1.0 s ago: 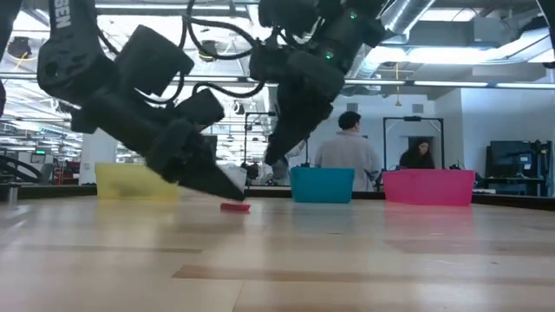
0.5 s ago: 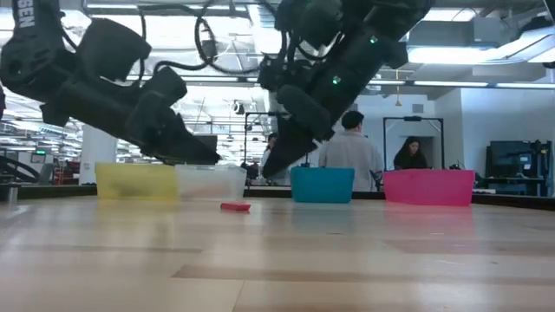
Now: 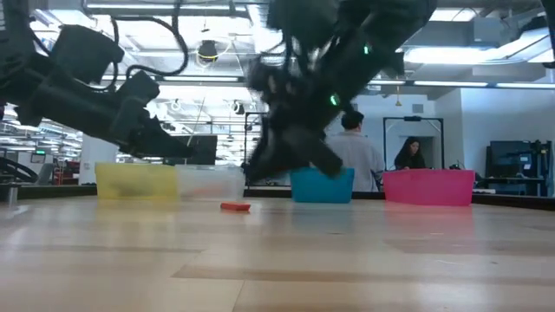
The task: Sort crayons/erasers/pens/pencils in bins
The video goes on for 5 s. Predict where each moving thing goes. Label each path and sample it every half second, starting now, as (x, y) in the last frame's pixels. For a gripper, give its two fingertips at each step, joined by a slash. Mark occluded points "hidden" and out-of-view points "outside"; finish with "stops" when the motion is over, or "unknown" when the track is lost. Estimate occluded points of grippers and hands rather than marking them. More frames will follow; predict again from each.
red eraser: (235, 207) (235, 207) (232, 206) (231, 205) (232, 191) (246, 156) (291, 120) hidden hidden hidden hidden
robot's left gripper: (193, 156)/(193, 156) (192, 157)/(192, 157) (192, 158)/(192, 158) (192, 158)/(192, 158) (192, 158)/(192, 158) (192, 158)/(192, 158) (193, 156)/(193, 156) (193, 156)/(193, 156) (194, 153)/(194, 153) (197, 148)/(197, 148) (192, 119)/(192, 119)
robot's right gripper: (251, 180)/(249, 169) (250, 209)/(245, 197) (247, 209)/(243, 199) (245, 211)/(245, 210) (243, 195)/(243, 195) (250, 146)/(250, 146) (303, 116)/(303, 116) (312, 172)/(312, 172) (315, 174)/(316, 171) (316, 132)/(316, 132) (344, 103)/(344, 103)

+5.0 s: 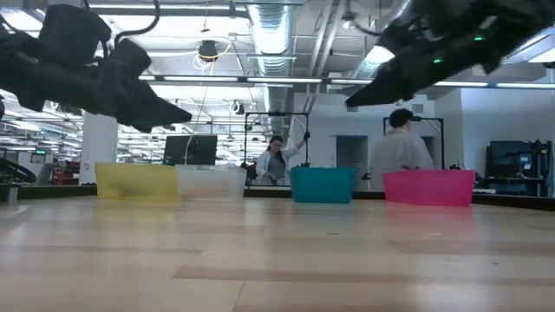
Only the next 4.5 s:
robot's left gripper: (192, 119)/(192, 119) (175, 88)/(175, 88) (151, 73)/(151, 73) (152, 84)/(152, 84) stops
robot's right gripper: (344, 103)/(344, 103) (396, 81)/(396, 81) (426, 82)/(426, 82) (425, 90)/(425, 90) (423, 100)/(423, 100) stops

